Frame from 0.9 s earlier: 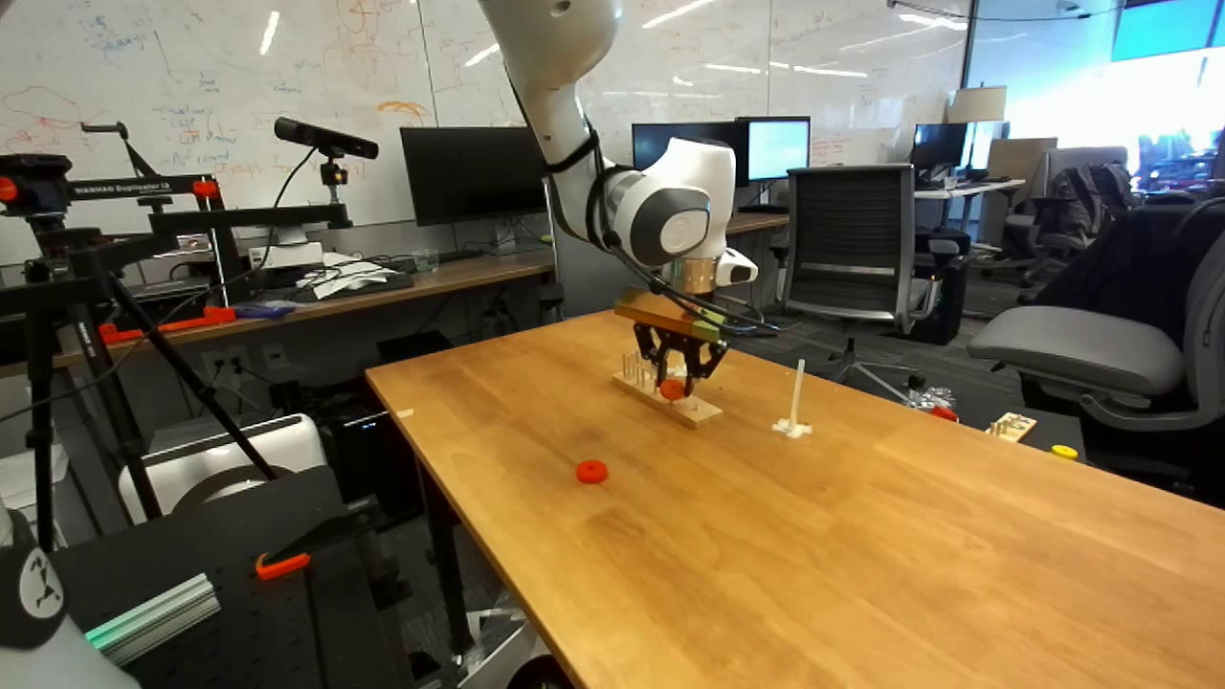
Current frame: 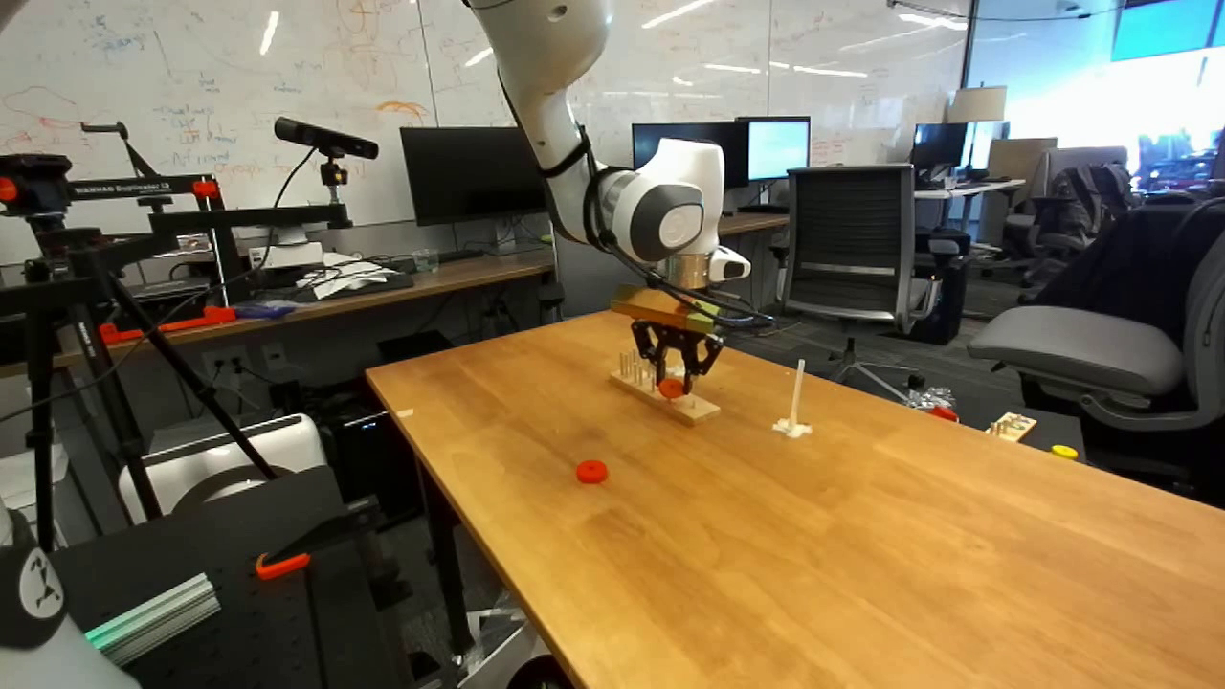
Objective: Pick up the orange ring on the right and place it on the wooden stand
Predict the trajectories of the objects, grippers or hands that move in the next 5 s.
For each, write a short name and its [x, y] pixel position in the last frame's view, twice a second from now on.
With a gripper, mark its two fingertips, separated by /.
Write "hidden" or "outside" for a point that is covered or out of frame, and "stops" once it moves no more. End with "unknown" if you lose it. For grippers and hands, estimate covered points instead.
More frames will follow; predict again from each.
orange ring: [670, 387] [672, 388] [675, 390] [662, 391] [651, 377] [653, 353] [664, 360] [668, 379] stops
gripper: [685, 391]/[661, 384] [697, 390]/[673, 385] [698, 389]/[673, 385] [675, 398]/[649, 393] [665, 380]/[639, 375] [668, 354]/[643, 349] [680, 363]/[655, 357] [683, 384]/[660, 377] stops

